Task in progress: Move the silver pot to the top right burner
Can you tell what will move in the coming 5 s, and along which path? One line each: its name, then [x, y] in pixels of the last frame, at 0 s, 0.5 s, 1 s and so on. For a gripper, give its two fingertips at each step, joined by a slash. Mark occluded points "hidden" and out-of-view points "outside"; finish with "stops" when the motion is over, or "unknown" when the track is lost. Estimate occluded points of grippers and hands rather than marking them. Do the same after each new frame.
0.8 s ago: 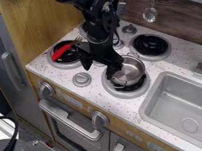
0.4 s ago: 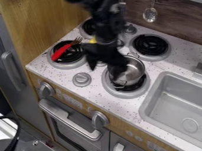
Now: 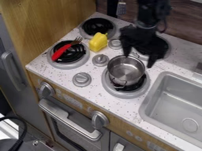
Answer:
silver pot: [126, 71] [126, 71] [126, 71] [126, 71] [123, 70] [138, 51] [149, 44] [155, 41] [155, 41] [154, 42] [154, 43]
black robot gripper: [127, 57]/[149, 68] [132, 67]/[153, 77] [131, 78]/[151, 88] [129, 81]/[141, 89] [132, 82]/[135, 85] [145, 65]/[147, 67] [155, 57]/[157, 59] [160, 53]/[162, 56] [155, 50]/[161, 59] [148, 46]/[159, 57] [145, 43]/[157, 57]

